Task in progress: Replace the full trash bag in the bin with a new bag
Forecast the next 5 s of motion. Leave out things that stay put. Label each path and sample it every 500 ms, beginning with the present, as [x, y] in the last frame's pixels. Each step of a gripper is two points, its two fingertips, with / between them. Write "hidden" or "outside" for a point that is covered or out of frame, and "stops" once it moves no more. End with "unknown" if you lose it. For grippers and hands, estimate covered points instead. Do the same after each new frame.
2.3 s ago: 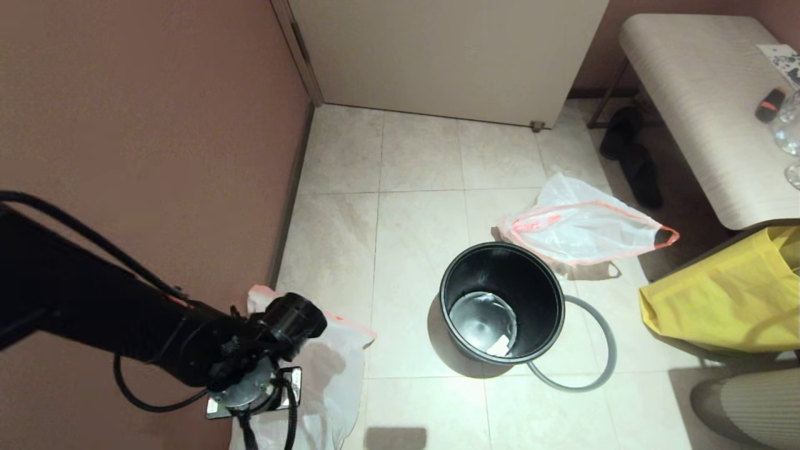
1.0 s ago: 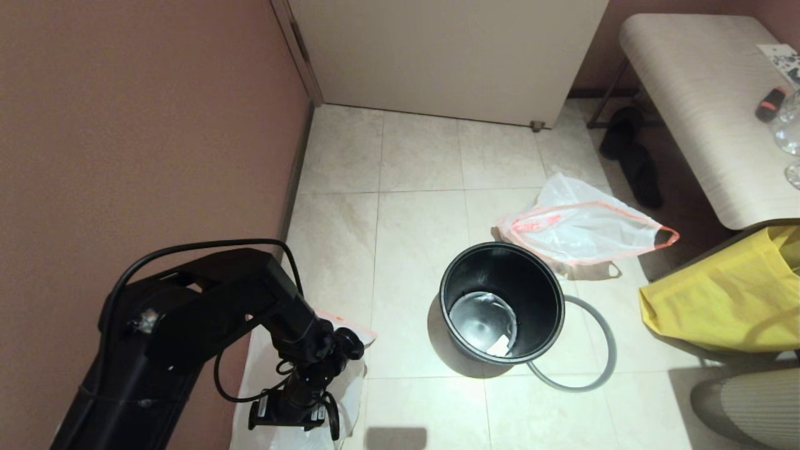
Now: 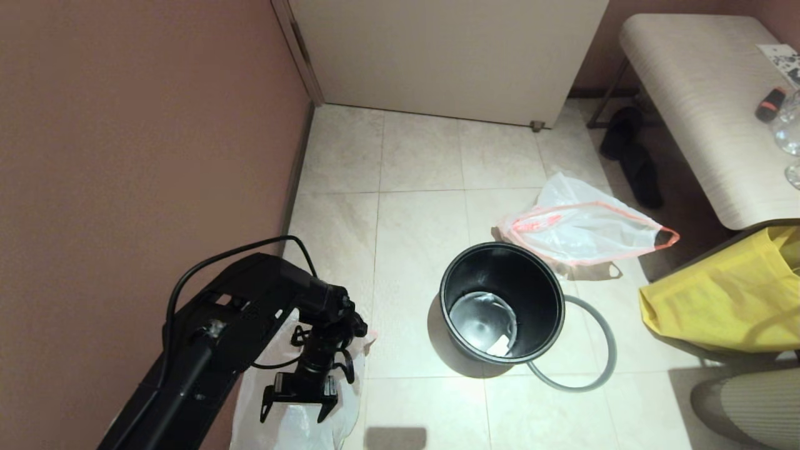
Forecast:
empty white drawstring trash bag: [300, 379] [300, 379] [300, 379] [300, 379] [300, 380] [303, 383] [308, 388] [320, 393] [330, 400] [331, 382] [335, 359]
robot's left gripper: [264, 416]/[318, 419] [270, 409]/[316, 409] [263, 426]/[308, 435] [269, 438]/[292, 445] [279, 443]/[280, 443] [296, 421]/[297, 421] [300, 406]/[301, 406] [310, 405]/[311, 405] [314, 383]/[315, 383] [326, 349]/[327, 349] [321, 329]/[322, 329]

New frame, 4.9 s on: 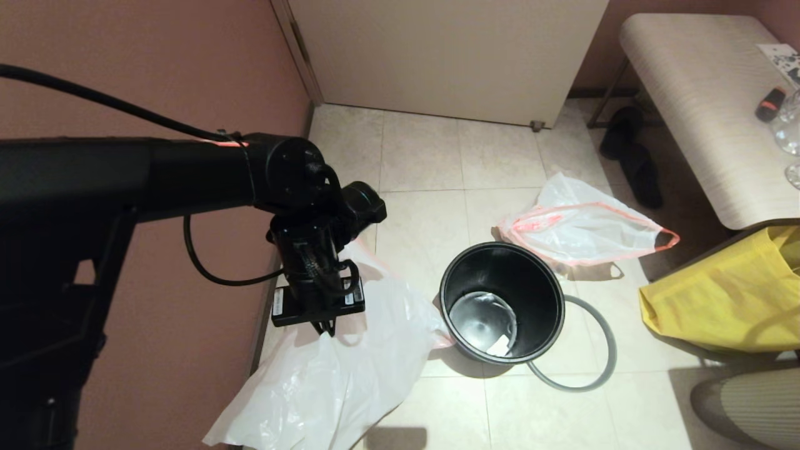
robot's left gripper: [325, 333]/[326, 333] [328, 310]/[329, 309] [320, 335]/[321, 335] [314, 364]/[315, 364] [308, 384]/[331, 387] [306, 395]/[343, 401] [302, 395]/[342, 404] [299, 410]/[325, 421] [308, 423]/[308, 423] [315, 393]/[316, 394] [307, 378]/[308, 378]

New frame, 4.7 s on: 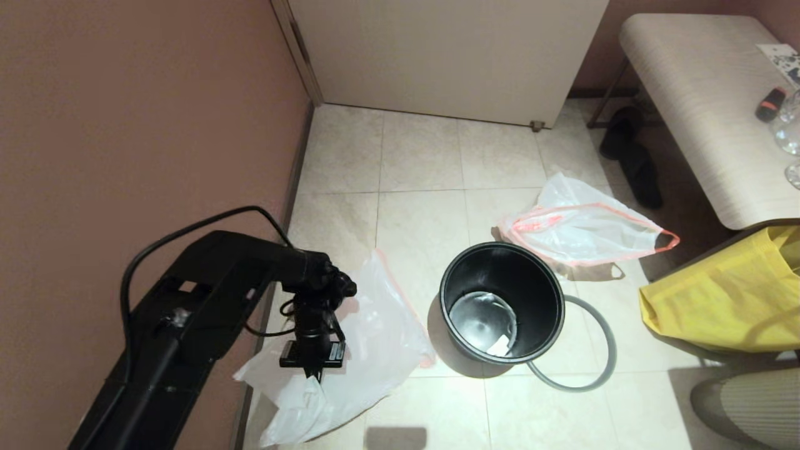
empty white drawstring trash bag: [344, 357] [326, 366] [338, 351] [389, 302] [454, 292] [453, 272] [453, 281] [450, 277] [449, 273] [455, 277] [458, 279]
robot's left gripper: [314, 384]/[315, 384] [304, 372]/[305, 372] [335, 324]/[336, 323] [410, 250]/[411, 250] [481, 249]/[482, 249] [509, 274]/[509, 275] [485, 289]/[486, 289] [473, 294]/[477, 298] [466, 262]/[492, 279] [478, 268]/[514, 292] [471, 270]/[509, 295]

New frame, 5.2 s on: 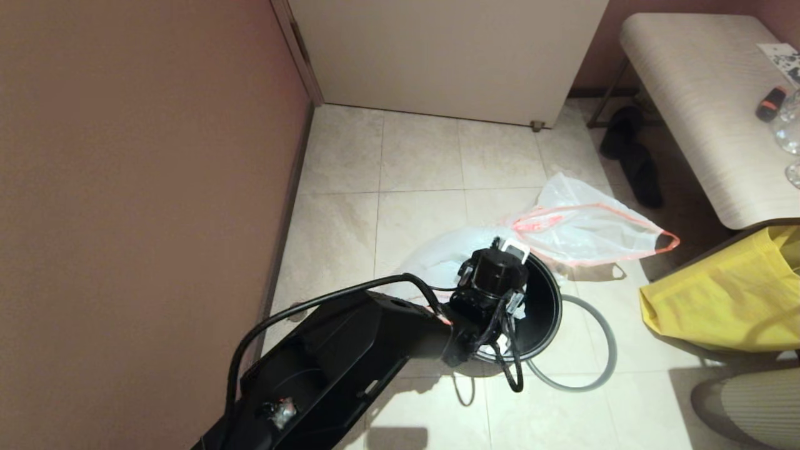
empty white drawstring trash bag: [459, 280] [453, 285] [444, 279] stops
robot's left gripper: [473, 260]/[515, 283] [460, 230]/[510, 247] [409, 228]/[458, 232] [410, 222]/[464, 222] [380, 217]/[439, 216] [316, 203]/[376, 195] [326, 202]/[343, 200] [332, 207]/[333, 207] stops
robot's right gripper: outside outside outside outside outside [696, 276]/[697, 276] [538, 284]/[545, 284] [474, 294]/[509, 297] [451, 276]/[491, 285] [445, 266]/[479, 276] [466, 275]/[467, 275]

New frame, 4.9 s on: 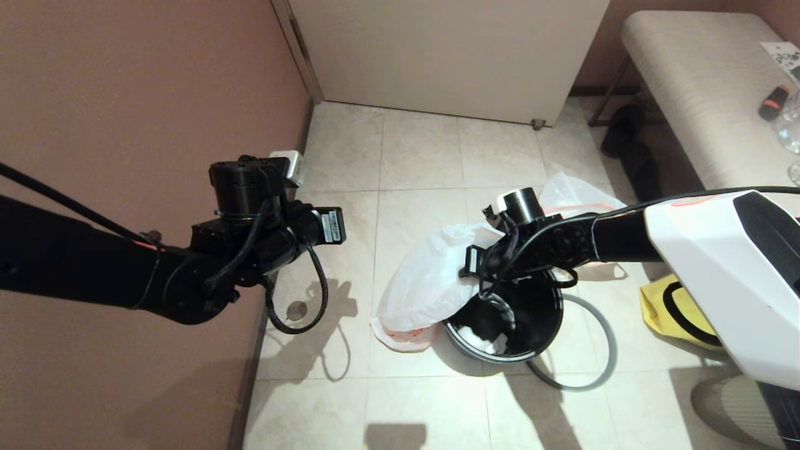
empty white drawstring trash bag: [440, 278] [446, 290] [448, 297] [450, 308] [464, 342] [468, 347] [478, 350] [488, 353] [494, 360] stops
black round trash bin: [501, 304] [501, 304] [504, 303] [511, 304] [527, 315] [530, 321] [538, 332] [546, 344] stops
grey bin rim ring: [566, 342] [566, 342] [566, 342] [569, 342] [580, 342] [582, 344] [587, 344] [592, 345] stops
robot's left gripper: [332, 211]/[333, 211] [332, 212]/[333, 212] [335, 217]/[336, 217] [348, 231]/[348, 231] [351, 236]/[351, 236] [352, 236]/[353, 236] [353, 235]/[354, 235] [356, 235]/[357, 235] [355, 233]/[356, 233] stops
robot's right gripper: [460, 273]/[467, 275] [481, 293]/[482, 293] [502, 288]/[503, 289] [500, 283]/[501, 283] [502, 305]/[503, 305] [513, 315]/[514, 315] [520, 315]/[521, 315] [522, 294]/[523, 294] [535, 328]/[536, 328] [528, 354]/[529, 354] [518, 350]/[519, 349]

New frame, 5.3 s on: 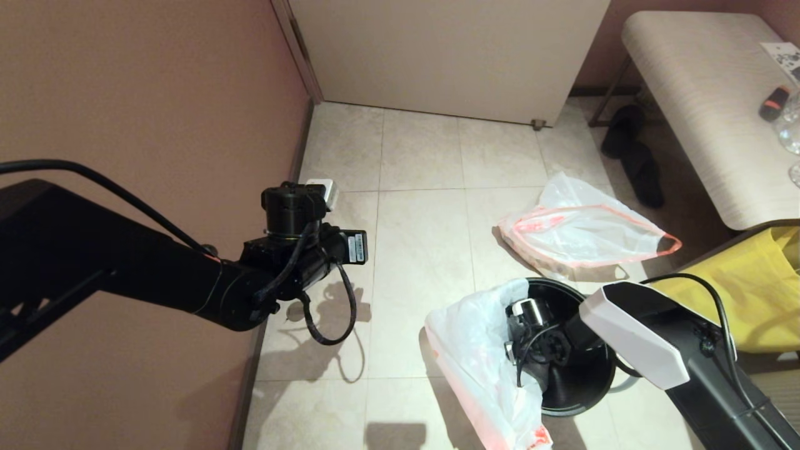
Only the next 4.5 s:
empty white drawstring trash bag: [491, 360] [491, 362] [491, 364] [491, 364] [491, 364] [491, 364] [491, 364] [491, 364] [491, 364] [465, 362]
black round trash bin: [550, 346] [551, 347] [551, 347] [550, 347] [548, 347] [548, 347] [548, 347] [548, 347] [548, 347] [516, 342]
robot's right gripper: [521, 352]/[522, 352] [520, 355]/[536, 352] [521, 354]/[555, 351] [533, 351]/[571, 350] [561, 337]/[562, 337] [559, 315]/[560, 315] [614, 367]/[633, 368] [590, 363]/[635, 370] [584, 357]/[618, 364] [574, 351]/[579, 352]

